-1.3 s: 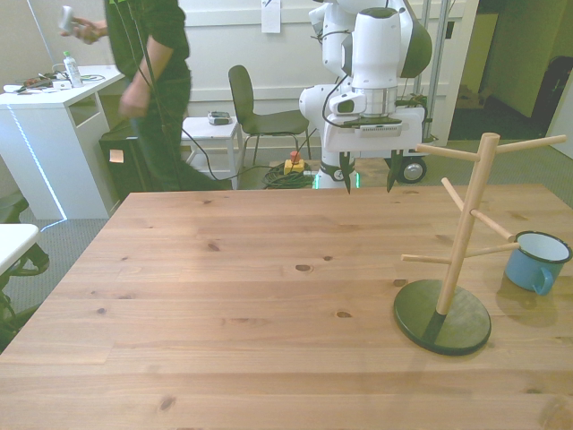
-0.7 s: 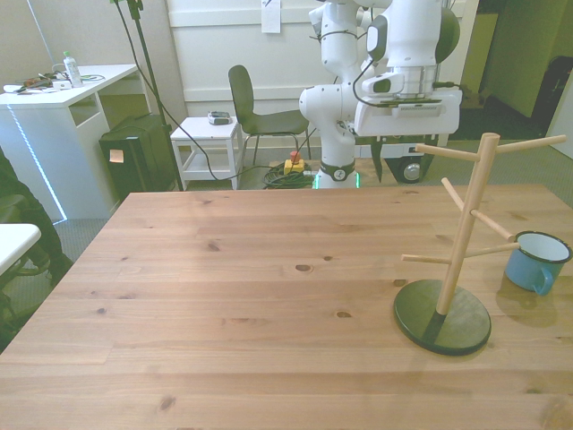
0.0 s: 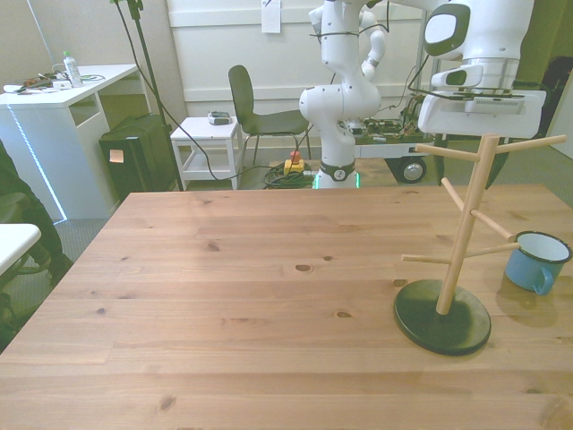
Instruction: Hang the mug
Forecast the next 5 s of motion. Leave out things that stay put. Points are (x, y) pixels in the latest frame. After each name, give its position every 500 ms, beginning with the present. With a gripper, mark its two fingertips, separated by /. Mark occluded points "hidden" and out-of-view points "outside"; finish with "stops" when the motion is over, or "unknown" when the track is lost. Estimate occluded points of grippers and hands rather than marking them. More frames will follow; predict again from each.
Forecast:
blue enamel mug: (538, 261) (538, 261) (538, 261) (538, 261) (538, 261) (538, 261) (535, 259) (523, 246) (509, 162) (506, 134) (502, 107)
robot gripper: (440, 185)/(486, 189) (500, 196)/(549, 200) (522, 227)/(562, 230) (542, 252)/(571, 256) (554, 258)/(571, 262) (557, 260)/(569, 262) (553, 262)/(560, 264) (541, 249)/(547, 252) (525, 163)/(532, 167) (524, 130)/(531, 133) (523, 97)/(531, 99)

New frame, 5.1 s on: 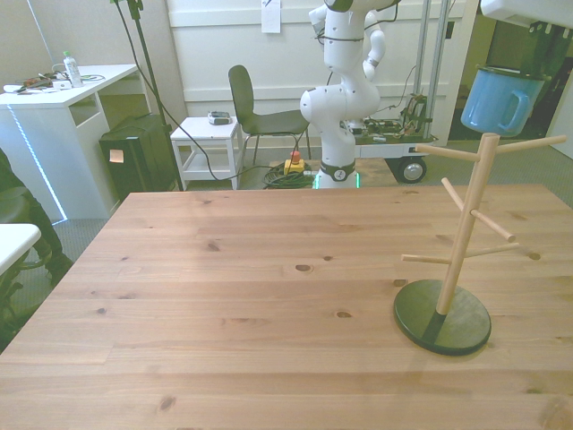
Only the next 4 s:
blue enamel mug: (501, 101) (533, 107) (562, 112) (567, 118) (552, 120) (536, 126) (521, 134) (512, 138) (508, 140)
robot gripper: (523, 90)/(531, 92) (553, 96)/(559, 98) (571, 102)/(571, 104) (571, 108)/(571, 110) (571, 110)/(571, 112) (557, 118)/(562, 120) (539, 126)/(547, 127) (530, 129)/(539, 131) (526, 130)/(535, 132)

